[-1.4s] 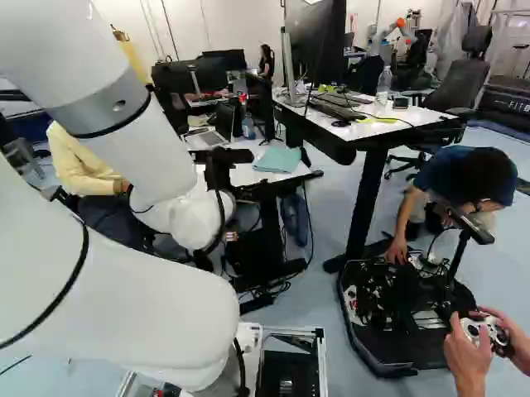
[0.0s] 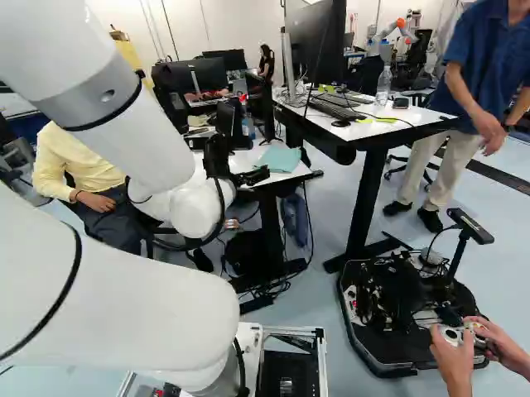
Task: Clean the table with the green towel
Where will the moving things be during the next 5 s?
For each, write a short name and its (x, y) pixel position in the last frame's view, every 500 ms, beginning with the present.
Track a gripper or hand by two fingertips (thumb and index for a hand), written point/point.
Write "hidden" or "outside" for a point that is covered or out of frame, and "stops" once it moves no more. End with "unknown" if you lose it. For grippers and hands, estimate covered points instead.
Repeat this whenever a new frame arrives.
robot's right gripper: (230, 169)/(266, 169) (232, 158)/(268, 158) (238, 150)/(273, 150) (246, 143)/(280, 144) (253, 138)/(286, 139) (259, 139)/(290, 140) (264, 141)/(294, 142) (266, 142)/(295, 143) (267, 140)/(295, 141) (269, 139)/(296, 140) (270, 146)/(296, 147)

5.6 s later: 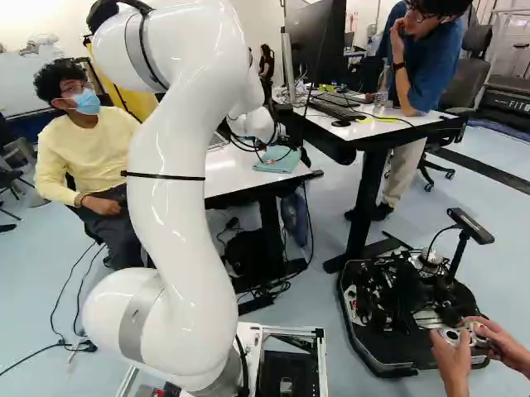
robot's right gripper: (270, 150)/(296, 151) (269, 152)/(296, 153) (269, 155)/(295, 157) (269, 157)/(295, 158) (269, 157)/(295, 158) (272, 157)/(292, 157) (275, 156)/(290, 157) (279, 156)/(287, 156) stops

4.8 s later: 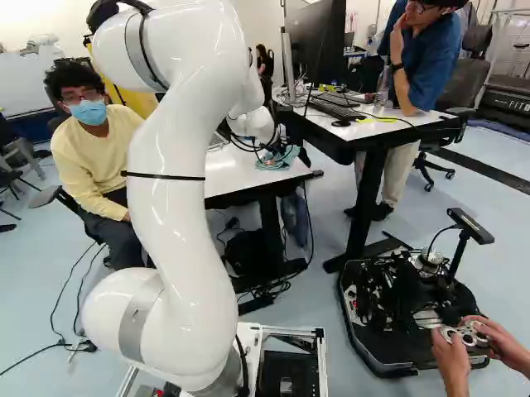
green towel: (277, 158) (277, 158) (278, 156) (278, 154) (276, 152) (272, 149) (267, 147) (260, 145) (254, 143) (247, 141) (238, 138)
robot's right gripper: (281, 154)/(285, 155) (281, 154)/(285, 154) (281, 149)/(284, 149) (281, 146)/(284, 146) (279, 143)/(282, 143) (275, 141)/(278, 141) (268, 139)/(272, 139) (262, 138)/(265, 138) (256, 136)/(259, 136) (249, 133)/(252, 133) (241, 129)/(244, 129)

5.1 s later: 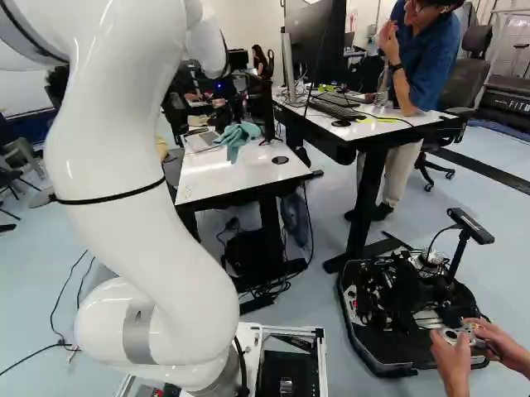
green towel: (236, 137) (228, 138) (218, 140) (210, 141) (203, 142) (195, 145) (188, 146) (180, 149) (173, 152) (170, 154) (172, 160)
robot's right gripper: (239, 129)/(243, 128) (230, 130)/(234, 130) (221, 132)/(225, 132) (213, 132)/(217, 132) (205, 133)/(209, 133) (199, 135)/(203, 135) (191, 137)/(195, 136) (182, 139)/(187, 138) (176, 140)/(180, 140) (173, 141)/(177, 141) (176, 149)/(180, 148)

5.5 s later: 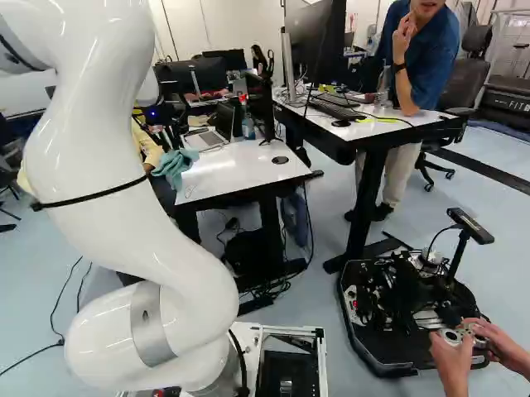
green towel: (175, 165) (177, 171) (180, 177) (182, 180) (184, 181) stops
robot's right gripper: (178, 155)/(182, 154) (180, 160)/(183, 159) (182, 168)/(186, 168) (184, 173)/(188, 173) (184, 173)/(188, 173) (188, 174)/(192, 173) (189, 174)/(193, 174) (189, 174)/(193, 174) (189, 176)/(193, 175) (190, 178)/(193, 177) (190, 180)/(193, 180)

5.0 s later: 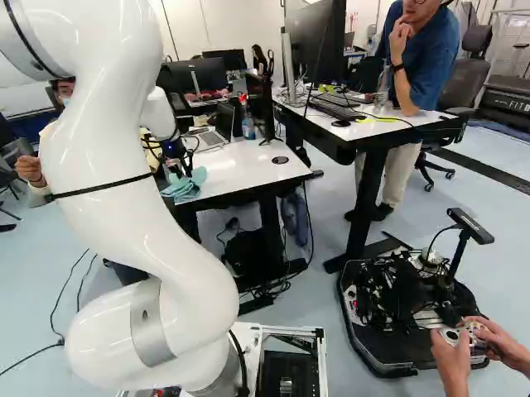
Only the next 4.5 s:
green towel: (185, 184) (185, 186) (185, 187) (189, 190) (194, 189) (200, 183) (197, 179) (187, 179) (180, 185) (180, 191)
hand on the left: (464, 330)/(433, 329) (465, 334)/(433, 330) (470, 337)/(433, 330) (468, 332)/(433, 331) (465, 331)/(433, 331) (461, 333)/(434, 330) (461, 334)/(434, 330) (468, 337)/(435, 330) (472, 338)/(434, 329) (473, 336)/(434, 329)
robot's right gripper: (190, 180)/(193, 180) (190, 183)/(193, 182) (189, 184)/(193, 183) (191, 187)/(195, 186) (204, 186)/(207, 185) (209, 179)/(212, 179) (202, 175)/(206, 175) (192, 175)/(195, 175) (182, 181)/(186, 180) (183, 187)/(187, 186)

